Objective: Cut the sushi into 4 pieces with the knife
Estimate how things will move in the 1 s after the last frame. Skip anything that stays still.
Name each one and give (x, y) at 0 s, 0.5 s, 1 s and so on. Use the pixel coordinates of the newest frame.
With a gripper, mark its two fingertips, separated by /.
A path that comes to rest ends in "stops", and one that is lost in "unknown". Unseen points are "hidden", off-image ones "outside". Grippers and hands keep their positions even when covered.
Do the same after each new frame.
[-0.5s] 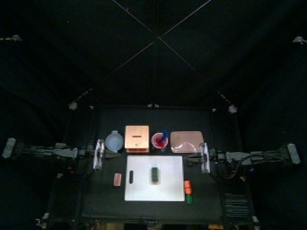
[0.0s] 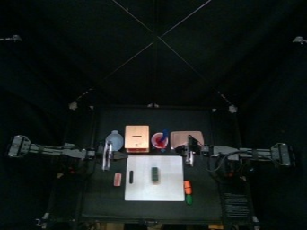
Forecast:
left gripper: (128, 157)/(128, 156) (130, 160)/(130, 159) (130, 164)/(130, 152)
right gripper: (174, 149)/(174, 150) (161, 149)/(161, 151) (162, 141)/(162, 152)

